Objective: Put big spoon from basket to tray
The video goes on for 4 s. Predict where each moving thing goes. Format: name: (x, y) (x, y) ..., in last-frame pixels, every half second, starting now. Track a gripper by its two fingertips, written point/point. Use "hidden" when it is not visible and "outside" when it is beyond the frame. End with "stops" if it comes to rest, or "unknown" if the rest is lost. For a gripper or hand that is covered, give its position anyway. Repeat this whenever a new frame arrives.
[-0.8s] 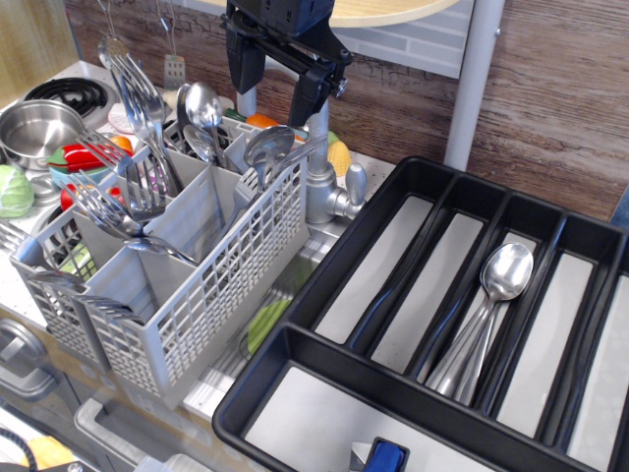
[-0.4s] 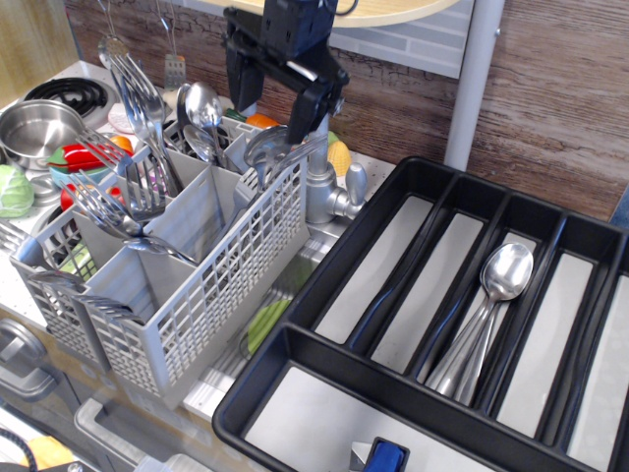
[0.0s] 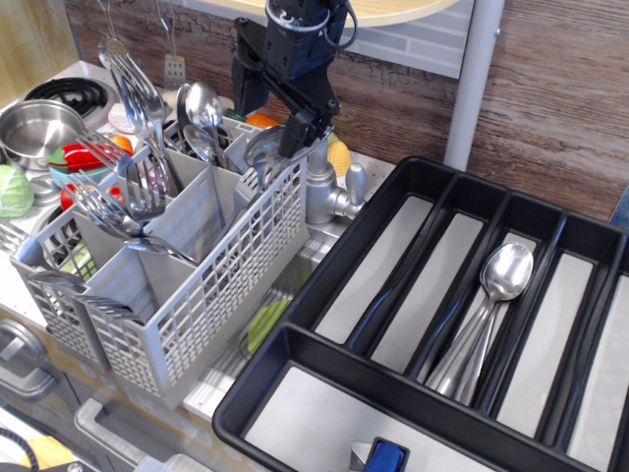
big silver spoon: (254, 195) (249, 196) (242, 193) (235, 159) (313, 143) (400, 143) (424, 177) (426, 227) (423, 270)
black robot gripper: (244, 114)/(285, 155) (250, 132)/(271, 155) (246, 129)/(255, 140) (246, 73)/(252, 80) (320, 48)/(327, 55) (397, 48)/(407, 55) (410, 94)/(421, 99) (403, 148)/(415, 153) (401, 197)/(414, 202)

